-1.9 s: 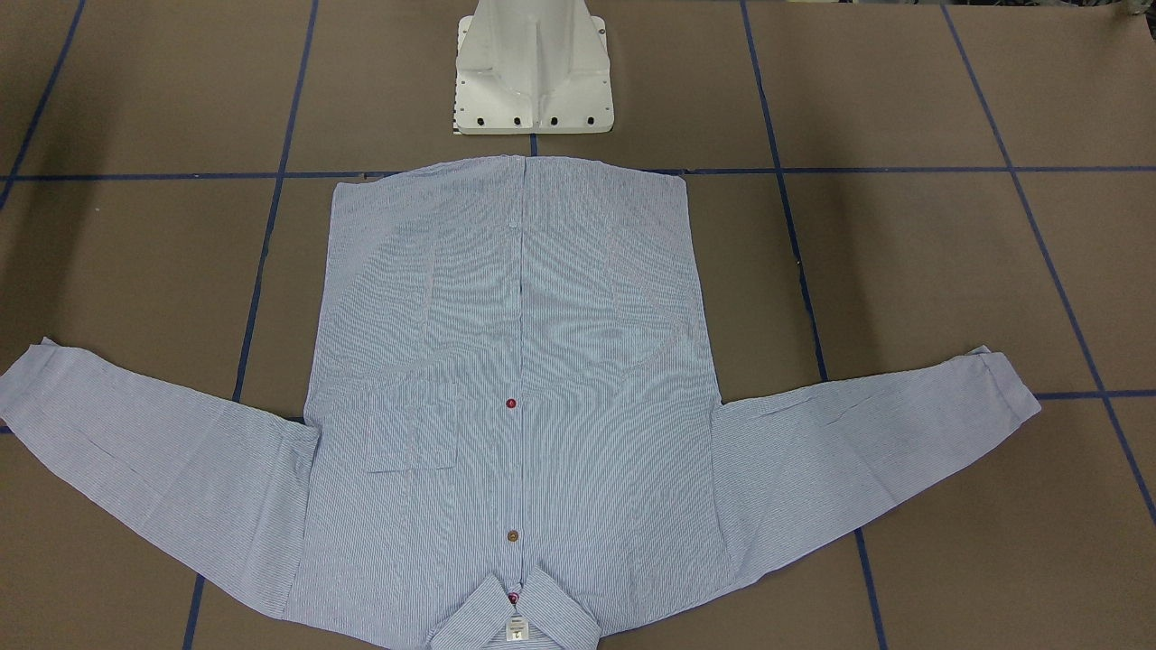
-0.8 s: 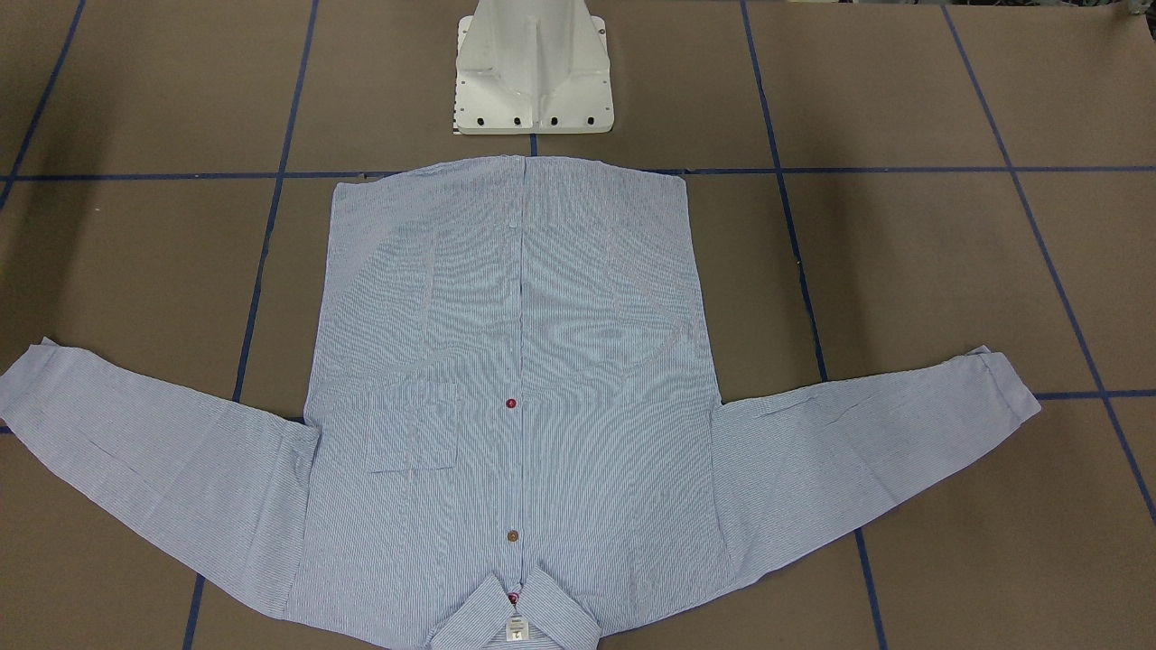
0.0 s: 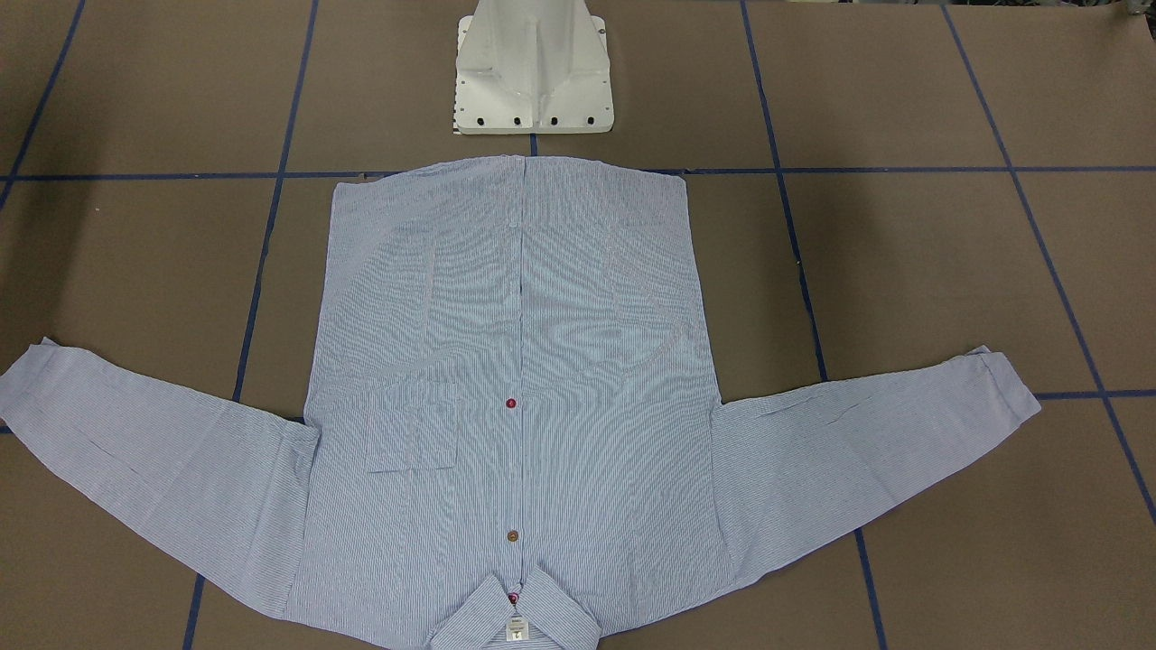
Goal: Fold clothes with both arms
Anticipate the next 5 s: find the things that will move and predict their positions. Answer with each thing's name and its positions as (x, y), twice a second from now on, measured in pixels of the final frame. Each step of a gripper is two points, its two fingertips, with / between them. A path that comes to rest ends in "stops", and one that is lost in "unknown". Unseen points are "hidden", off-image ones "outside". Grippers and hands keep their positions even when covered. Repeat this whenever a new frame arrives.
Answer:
robot's right gripper: outside outside outside (2, 344)/outside (31, 350)/outside (43, 349)/(1, 351) (56, 347)/(20, 350) (54, 348)/(26, 350) (48, 349)/(33, 350) (41, 348)/(40, 348) (39, 340)/(38, 340)

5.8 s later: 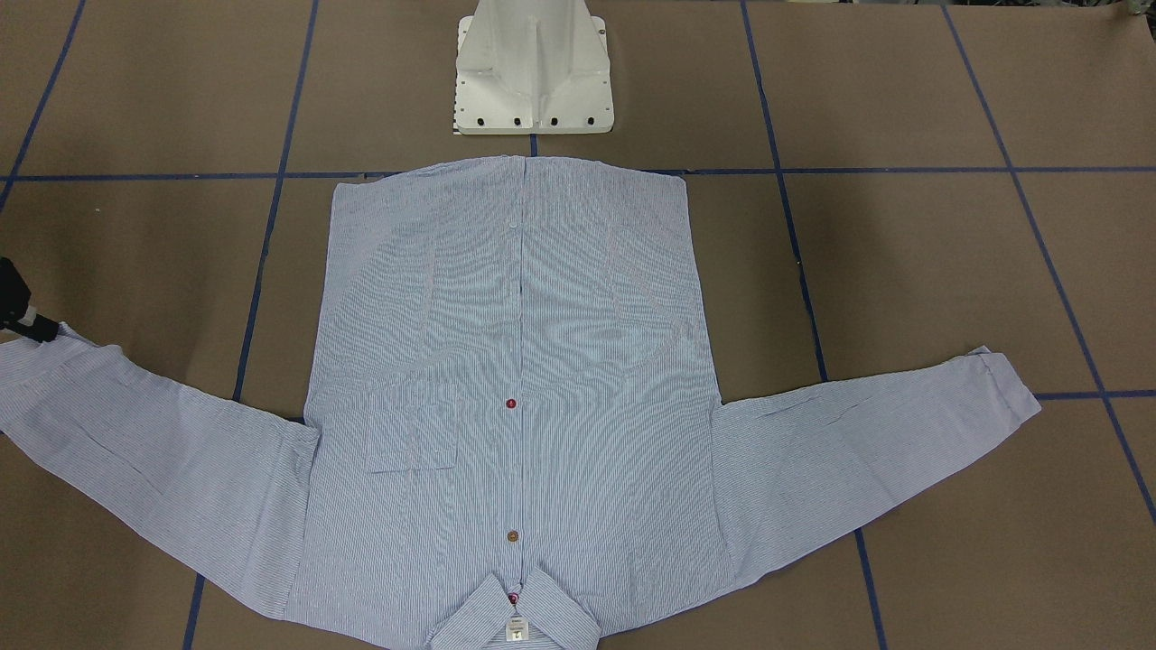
light blue striped shirt: (515, 419) (537, 414) (558, 410) stops
robot's left gripper: outside outside outside outside outside outside outside outside/(1110, 334) (1066, 342)/(1017, 346) (1025, 345)/(984, 354) (1037, 353)/(999, 364)
robot's right gripper: (55, 336)/(54, 336) (220, 337)/(220, 338) (389, 330)/(388, 330) (503, 368)/(502, 368) (593, 396)/(592, 397) (643, 394)/(631, 399) (688, 372)/(624, 392) (648, 352)/(573, 364) (498, 342)/(418, 358) (336, 335)/(247, 359) (280, 320)/(188, 347)

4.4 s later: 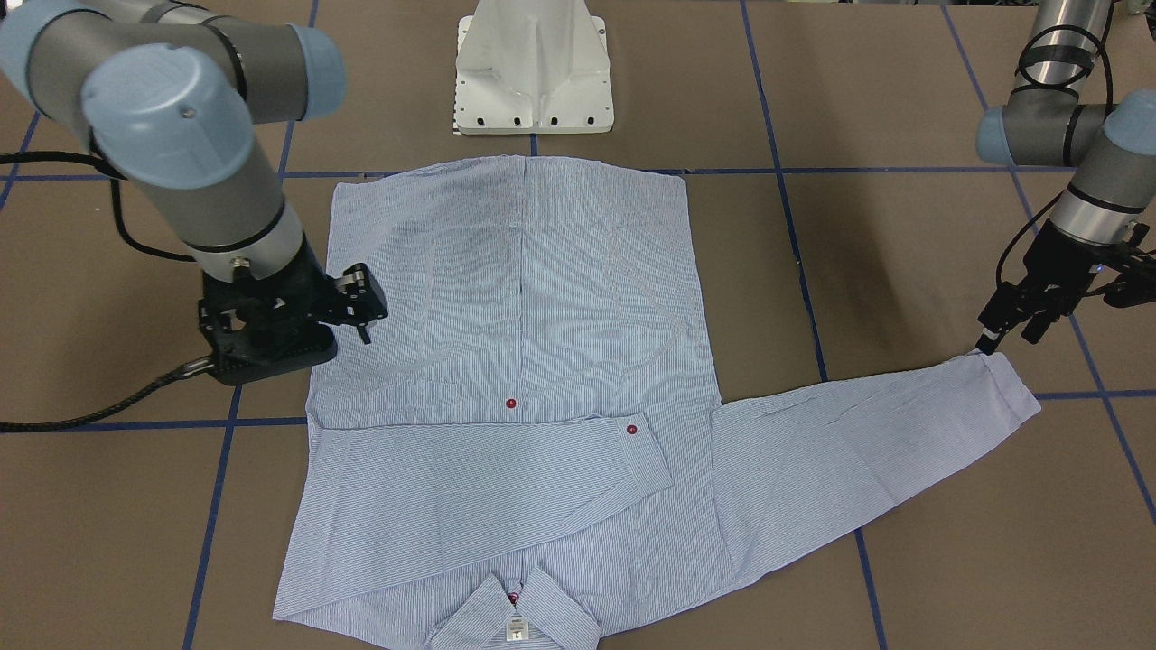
robot's left gripper: (1024, 344)/(981, 353) (1034, 350)/(995, 361) (1038, 359)/(1005, 370) (1033, 365)/(1003, 375) (1017, 368)/(990, 377) (1010, 370)/(989, 377) (1006, 369)/(992, 374) (1005, 369)/(996, 372) (995, 367)/(995, 367) (964, 350)/(964, 350) (917, 358)/(916, 358)
robot's right gripper: (369, 339)/(282, 361) (285, 323)/(193, 349) (275, 317)/(183, 344) (274, 317)/(183, 344) (271, 317)/(179, 344) (272, 315)/(180, 342) (272, 315)/(180, 342) (272, 315)/(181, 342) (272, 316)/(180, 342) (240, 305)/(150, 328) (204, 302)/(114, 320)

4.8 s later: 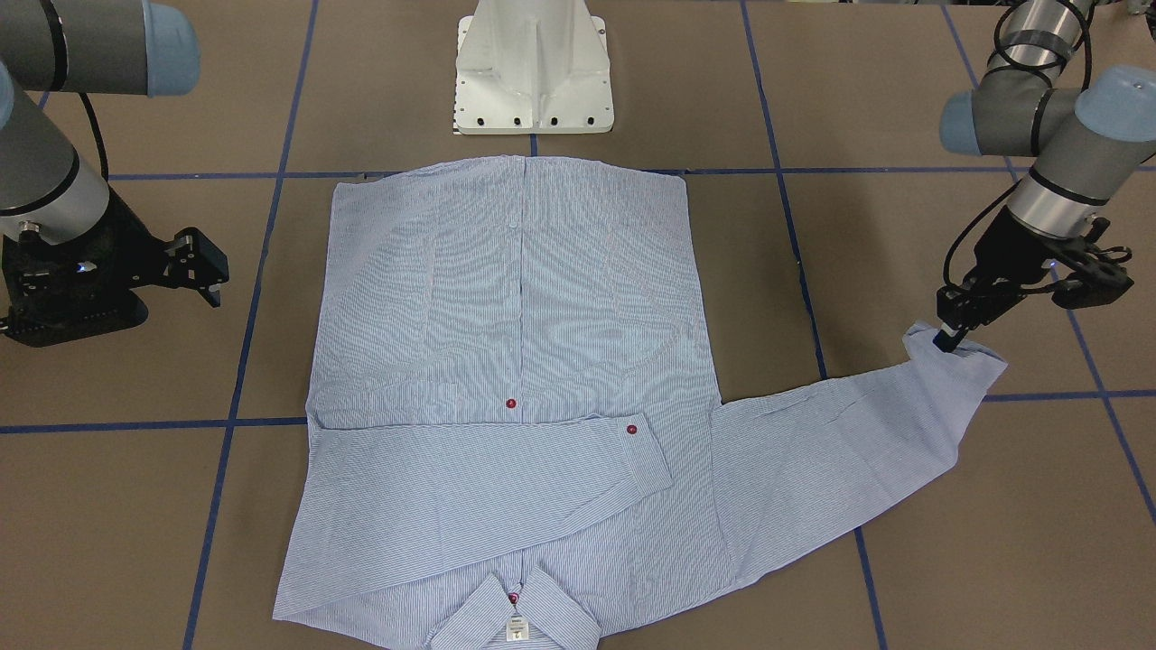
light blue striped shirt: (556, 410) (546, 410) (534, 408) (522, 404) (511, 401) stops
robot's left gripper: (941, 350)/(941, 350) (866, 376)/(866, 376) (708, 399)/(708, 399) (556, 410)/(556, 410) (486, 399)/(486, 400) (458, 393)/(458, 394) (433, 387)/(433, 387) (415, 361)/(415, 361) (408, 349)/(377, 353) (451, 335)/(383, 338) (559, 293)/(493, 289)
robot's right gripper: (215, 301)/(124, 321) (193, 299)/(104, 315) (173, 280)/(84, 294) (161, 278)/(72, 292) (154, 279)/(64, 292) (152, 280)/(62, 292) (152, 281)/(62, 293) (153, 281)/(62, 293) (153, 281)/(63, 293) (161, 274)/(73, 287) (223, 249)/(146, 258)

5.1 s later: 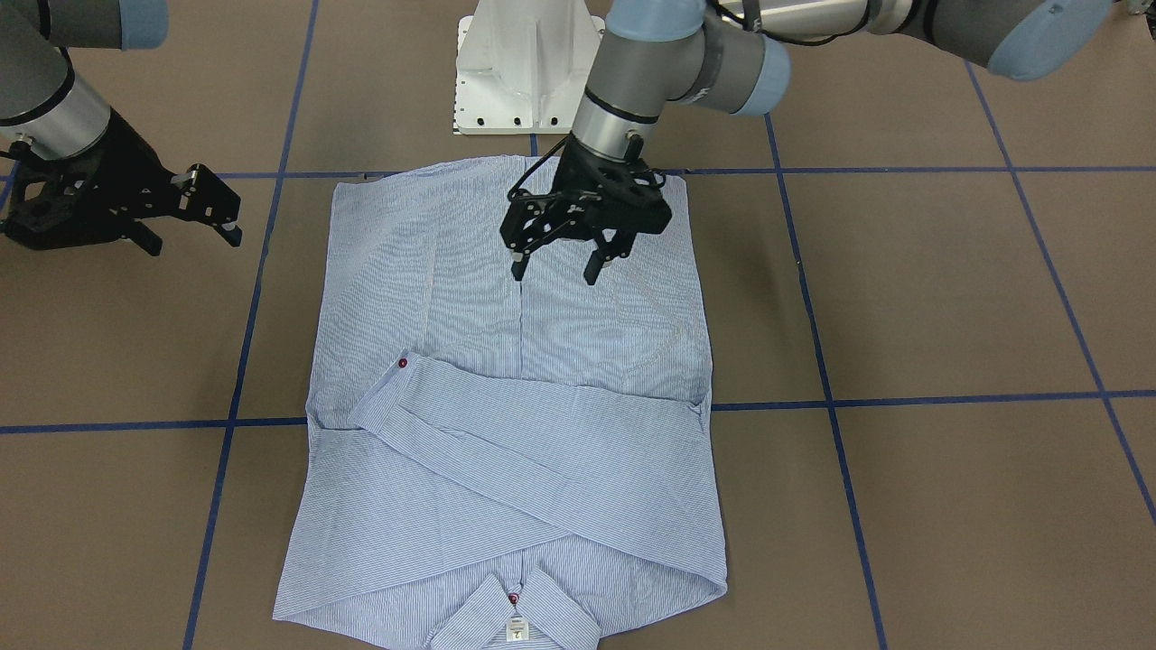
robot's left gripper: (577, 286)/(510, 281) (662, 247)/(594, 237) (681, 245)/(614, 235) stops
robot's right gripper: (235, 243)/(160, 252) (318, 200)/(253, 205) (369, 187)/(310, 190) (368, 196)/(310, 196) (373, 190)/(321, 191) (368, 184)/(330, 185) (363, 188)/(325, 188) (362, 188)/(327, 188) (360, 189)/(330, 189) (353, 190)/(333, 190) (346, 189)/(344, 189)

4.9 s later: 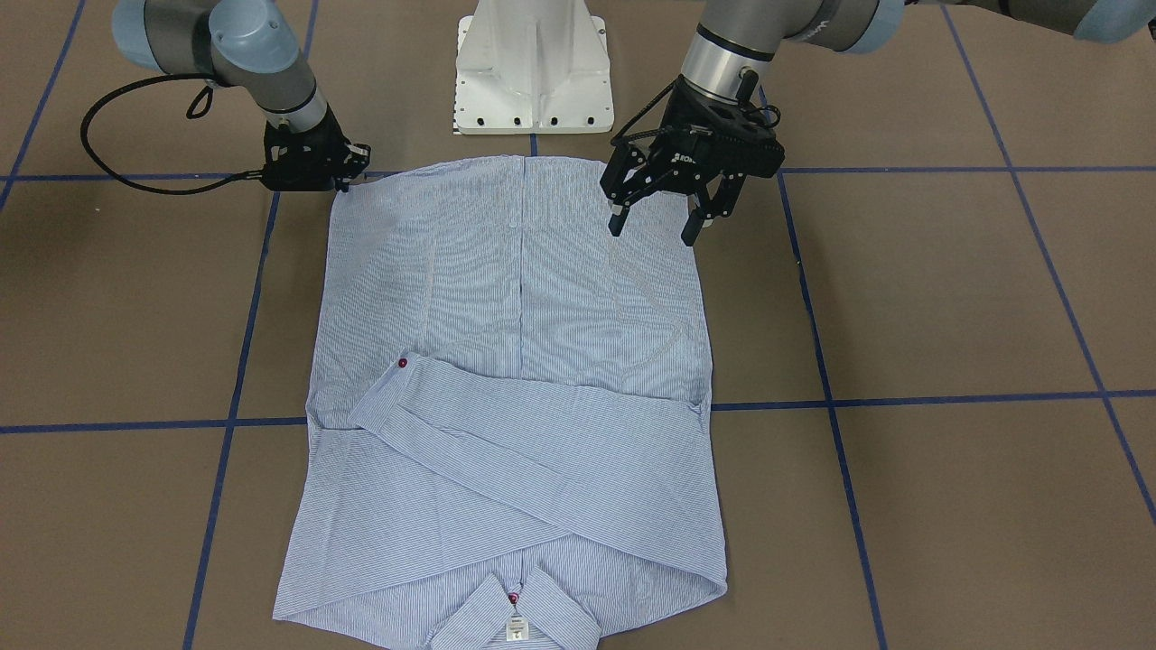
robot's left gripper: (682, 245)/(615, 235) (697, 247)/(632, 241) (714, 232)/(657, 233) (693, 198)/(642, 208) (683, 179)/(635, 192) (687, 181)/(640, 194) (690, 188)/(647, 202) (692, 191)/(656, 203) (690, 193)/(661, 203) stops

